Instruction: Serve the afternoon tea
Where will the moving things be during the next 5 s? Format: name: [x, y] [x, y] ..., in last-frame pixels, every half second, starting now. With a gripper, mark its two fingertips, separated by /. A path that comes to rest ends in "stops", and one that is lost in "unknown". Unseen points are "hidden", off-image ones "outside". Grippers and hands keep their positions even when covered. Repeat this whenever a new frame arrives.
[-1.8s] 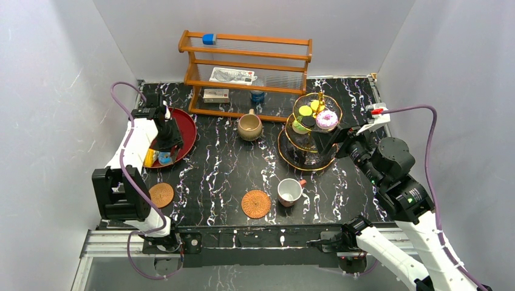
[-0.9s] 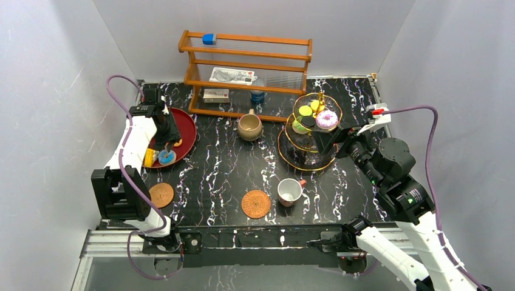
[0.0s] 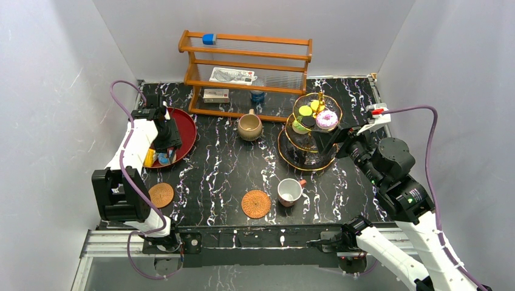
metal tongs: [171, 150] [171, 150] [172, 151] [174, 153] [177, 143] [183, 136] [215, 131] [246, 135] [261, 137] [267, 138] [270, 138]
small orange cookie: hidden hidden hidden hidden [188, 133] [193, 126] [231, 119] [269, 122] [285, 123] [293, 125] [302, 132]
robot's left gripper: [169, 152]/[177, 149] [167, 152]/[176, 149] [170, 152]/[179, 149] [173, 153]/[180, 151] [177, 145]/[183, 143] [181, 138]/[187, 137] [215, 131]/[221, 130] [246, 138]/[252, 138] [260, 141]/[266, 141] [268, 142]/[274, 142] [270, 142]/[277, 142]
robot's right gripper: [311, 130]/[334, 127] [311, 130]/[334, 127] [311, 130]/[334, 127] [311, 130]/[334, 127] [312, 129]/[335, 126] [314, 128]/[337, 126] [317, 125]/[341, 124] [318, 125]/[343, 124] stops

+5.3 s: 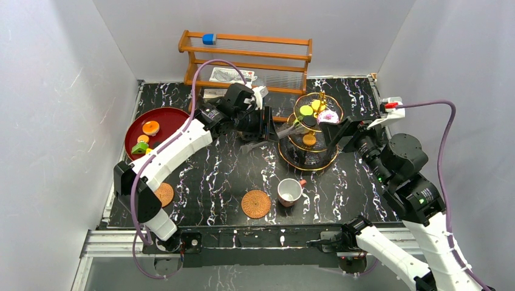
metal tongs: [271, 137] [259, 134] [238, 131] [213, 131] [182, 137] [171, 134] [169, 134] [172, 133] [166, 130] [155, 130] [149, 133]
robot's left gripper: [270, 141]/[278, 141] [263, 136]/[271, 136] [241, 130]/[250, 131] [205, 134]/[214, 133] [170, 141]/[178, 139] [159, 132]/[166, 130] [159, 134]/[165, 133] [169, 135]/[174, 134] [166, 125]/[173, 123] [142, 131]/[151, 127] [145, 136]/[155, 131]
robot's right gripper: [320, 121]/[345, 119] [320, 122]/[345, 120] [315, 125]/[338, 123] [310, 128]/[332, 126] [303, 129]/[325, 125] [304, 131]/[324, 126] [305, 131]/[326, 126] stops

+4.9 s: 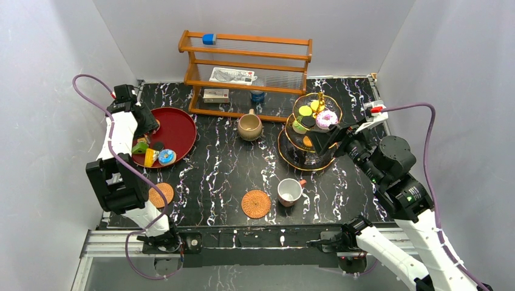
metal tongs: [149, 133] [150, 135] [150, 135] [151, 130] [156, 128] [168, 123] [189, 120] [218, 121] [251, 136] [268, 141] [281, 144]
orange glazed donut: [150, 127] hidden hidden [154, 121] [160, 119] [175, 112] [202, 106] [242, 105] [281, 123] [295, 132] [308, 137]
robot's left gripper: [145, 136]/[154, 130] [148, 139]/[158, 134] [149, 136]/[159, 131] [150, 135]/[158, 130] [153, 132]/[160, 128] [166, 129]/[173, 126] [179, 118]/[186, 116] [216, 124]/[222, 123] [247, 142]/[254, 142] [263, 148]/[269, 148] [274, 147]/[280, 148]
robot's right gripper: [306, 130]/[328, 124] [306, 130]/[328, 125] [306, 129]/[328, 124] [306, 129]/[328, 124] [308, 128]/[330, 124] [313, 128]/[336, 125] [321, 123]/[346, 121] [327, 119]/[354, 118] stops

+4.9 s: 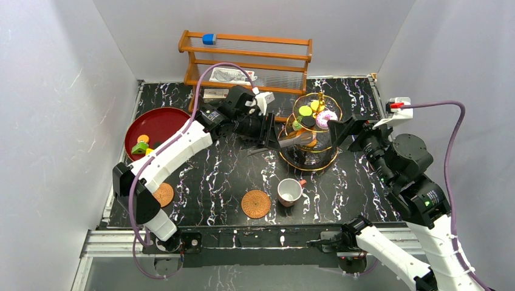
metal tongs: [280, 144] [287, 145] [293, 146] [294, 144] [296, 142] [296, 143] [295, 142] [288, 141] [282, 143] [273, 143] [245, 135]
orange glazed donut: [307, 137] [313, 138] [318, 140] [320, 139] stops
robot's left gripper: [273, 148]/[279, 149] [279, 149]/[285, 150] [284, 151]/[291, 152] [289, 148]/[295, 149] [292, 145]/[299, 146] [294, 144]/[303, 146] [292, 144]/[301, 146] [287, 141]/[297, 143] [277, 144]/[287, 147] [263, 145]/[273, 148] [236, 137]/[247, 139]

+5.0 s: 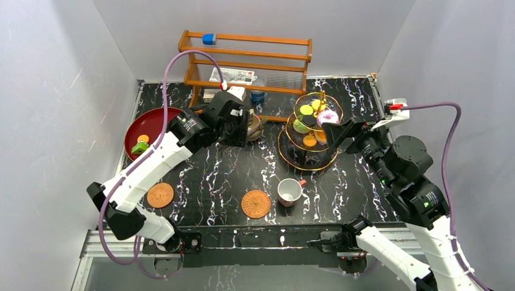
metal tongs: [243, 134] [201, 143] [162, 151] [157, 145] [159, 140] [160, 139] [160, 143] [159, 144] [162, 138] [169, 135] [169, 136]
dark chocolate cookie: hidden hidden hidden [159, 146] [159, 146] [159, 146] [159, 146] [159, 146] [165, 140] [174, 132] [179, 129]
robot's left gripper: [235, 137]/[245, 138] [192, 134]/[202, 133] [158, 151]/[167, 149] [153, 145]/[161, 142] [165, 146]/[171, 143] [158, 141]/[165, 138] [156, 146]/[163, 144] [156, 145]/[162, 143] [156, 147]/[163, 145] [169, 141]/[176, 139] [169, 135]/[176, 132]
robot's right gripper: [322, 122]/[347, 120] [319, 128]/[342, 126] [312, 130]/[335, 127] [307, 133]/[328, 126] [306, 131]/[327, 124] [302, 131]/[323, 124] [301, 131]/[321, 124] [299, 131]/[319, 124] [296, 130]/[316, 123] [298, 129]/[318, 123] [302, 129]/[322, 123]

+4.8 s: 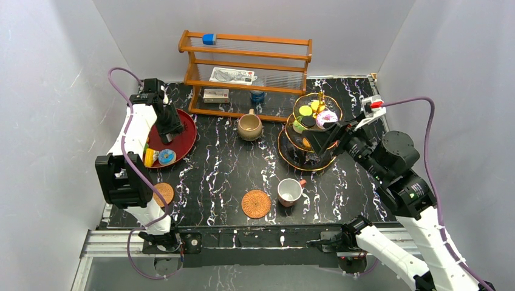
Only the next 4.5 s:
metal tongs: [171, 134] [165, 139] [164, 142] [167, 145] [167, 144] [172, 135] [189, 124] [227, 120] [256, 133] [269, 140]
dark chocolate cookie: [179, 129] hidden hidden hidden hidden [181, 125] [201, 111] [247, 106] [281, 121] [295, 130]
robot's left gripper: [173, 136]/[180, 133] [163, 140]/[171, 137] [160, 145]/[170, 142] [163, 146]/[171, 143] [167, 144]/[174, 142] [171, 136]/[177, 134] [188, 126]/[194, 124] [225, 122]/[231, 122] [258, 139]/[263, 140] [266, 140]/[272, 141]
robot's right gripper: [302, 129]/[322, 123] [303, 129]/[323, 123] [303, 129]/[324, 123] [303, 130]/[324, 124] [303, 130]/[323, 125] [305, 126]/[327, 122] [312, 124]/[335, 122] [318, 122]/[343, 121] [325, 119]/[350, 118] [325, 119]/[350, 118]

